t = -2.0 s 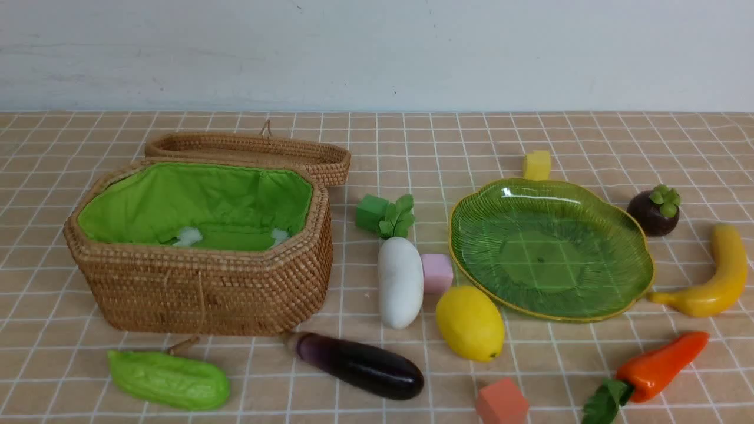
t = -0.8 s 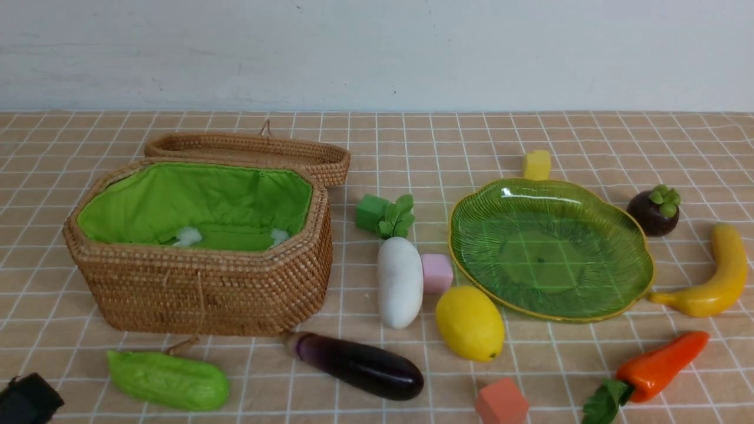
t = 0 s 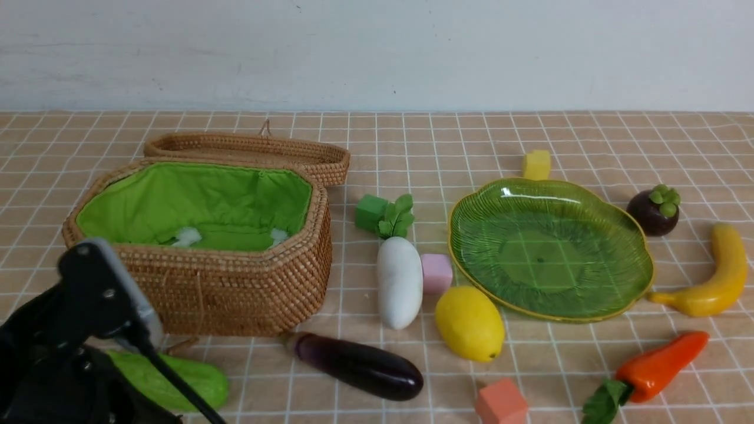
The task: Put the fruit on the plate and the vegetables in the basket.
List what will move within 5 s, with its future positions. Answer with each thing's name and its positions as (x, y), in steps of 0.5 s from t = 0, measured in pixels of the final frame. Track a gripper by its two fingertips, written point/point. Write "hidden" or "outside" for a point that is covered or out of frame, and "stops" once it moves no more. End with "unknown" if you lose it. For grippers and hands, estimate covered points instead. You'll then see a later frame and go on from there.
green bitter gourd: (168, 379) (168, 379) (171, 386) (181, 304) (192, 221) (198, 172) hidden hidden hidden hidden hidden
purple eggplant: (357, 365) (357, 365) (357, 365) (357, 365) (357, 365) (357, 365) (357, 366) (357, 367) (280, 223) (229, 228) (222, 244)
robot's left gripper: outside (178, 356)/(173, 423) (191, 373)/(179, 420) (175, 371)/(166, 423) (192, 135)/(211, 183) (186, 148)/(215, 199) (379, 298)/(375, 356) (390, 364)/(379, 408) (336, 199)/(340, 240) (210, 143)/(230, 194) (385, 243)/(410, 253)

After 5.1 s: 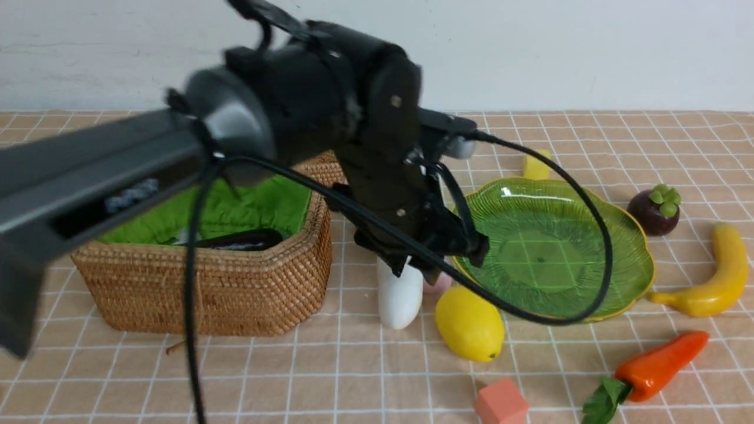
white radish with leaves: (399, 267) (397, 267) (341, 230) (250, 169) (203, 173) (183, 220) (183, 220) (183, 220) (183, 220) hidden hidden
yellow lemon: (470, 323) (470, 323) (470, 323) (470, 323) (470, 323) (470, 323) (470, 323) (448, 311) (443, 301) (465, 257) (498, 231)
robot's left gripper: (401, 259)/(432, 272) (376, 279)/(420, 301) (374, 244)/(414, 265) (218, 104)/(236, 147) (174, 161)/(208, 208) (434, 303)/(461, 319) (447, 311)/(515, 322) (421, 309)/(475, 323) (417, 303)/(465, 317) (370, 278)/(418, 298) (543, 232)/(586, 260)

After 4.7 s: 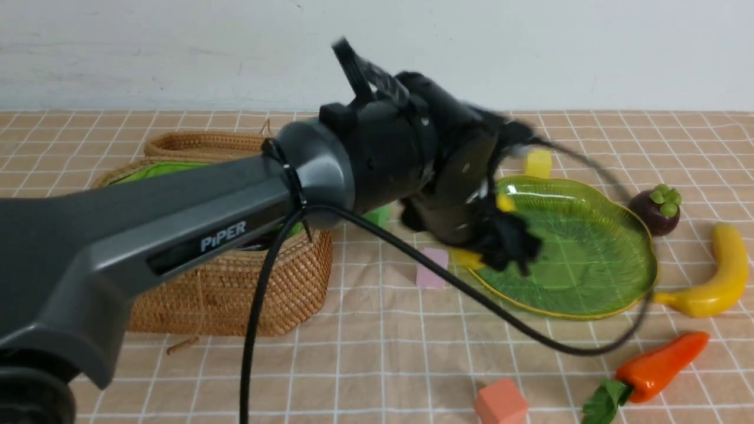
yellow lemon: (482, 231) (509, 231) (535, 232) (564, 237) (574, 242) (563, 239) (569, 238) stops
orange carrot with leaves: (650, 375) (650, 375) (650, 375) (649, 375) (659, 384) (613, 378) (454, 325) (295, 271) (211, 237) (223, 234) (223, 234)
robot's left gripper: (452, 232)/(502, 256) (534, 237)/(583, 272) (469, 131)/(487, 140) (262, 197)/(262, 197) (152, 295)/(152, 295) (117, 288)/(117, 288) (10, 238)/(10, 238) outside (172, 310)/(172, 310) (208, 343)/(208, 343) (209, 341)/(209, 342)
robot's right gripper: outside outside outside (690, 347)/(728, 363) (640, 362)/(681, 382) (657, 373)/(693, 385) (298, 111)/(327, 99) (190, 174)/(230, 131) (498, 21)/(509, 16) (735, 240)/outside (696, 278)/(731, 291)

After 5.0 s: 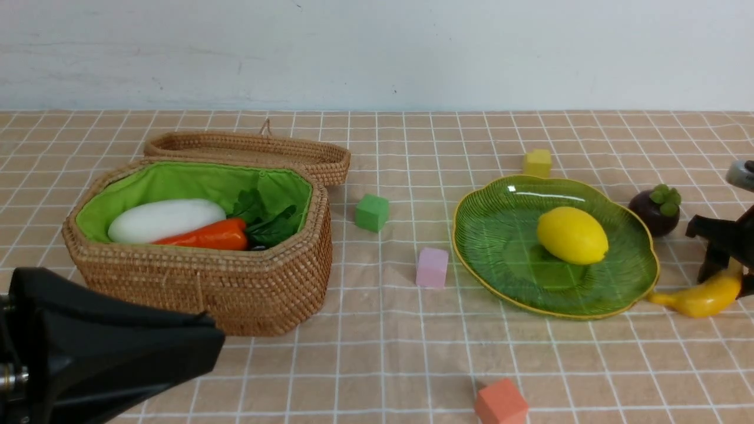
yellow lemon: (573, 234) (569, 239) (576, 238) (593, 228) (586, 230) (581, 231) (581, 231) (580, 230) (591, 228) (583, 232) (581, 231)
yellow banana: (714, 279) (694, 194) (525, 211) (562, 253) stops
dark purple mangosteen: (654, 211) (653, 211) (655, 211) (655, 211) (658, 212) (661, 214) (648, 218) (550, 219) (501, 257) (535, 272) (537, 274)
robot's left gripper: (209, 341)/(209, 342) (209, 341)/(209, 342) (208, 342)/(210, 344) (219, 291)/(221, 294) (225, 229)/(228, 232) (225, 232)/(228, 235) (218, 226)/(222, 230) (210, 257)/(214, 262) (162, 258)/(162, 258) outside outside
robot's right gripper: (696, 278)/(731, 291) (668, 199)/(697, 203) (511, 213)/(536, 208) (611, 155)/(662, 160) (645, 186)/(695, 201) (627, 203)/(673, 218) (644, 192)/(683, 201) (492, 202)/(527, 202) (515, 186)/(558, 183) (701, 326)/(702, 326) outside

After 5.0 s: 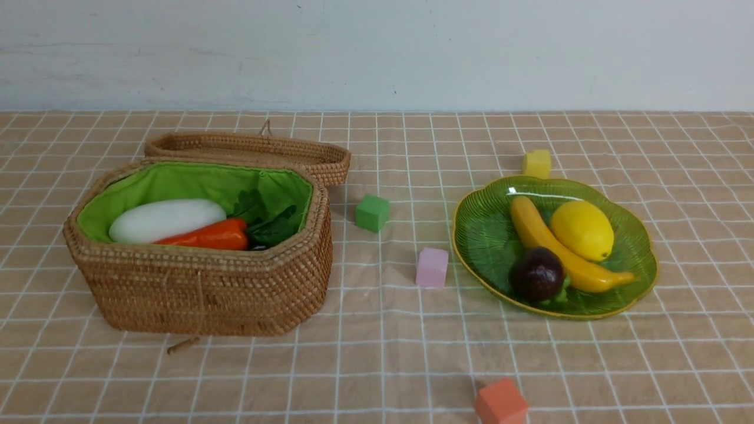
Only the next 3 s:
robot's left gripper: outside outside outside outside (36, 398)/(36, 398) outside outside

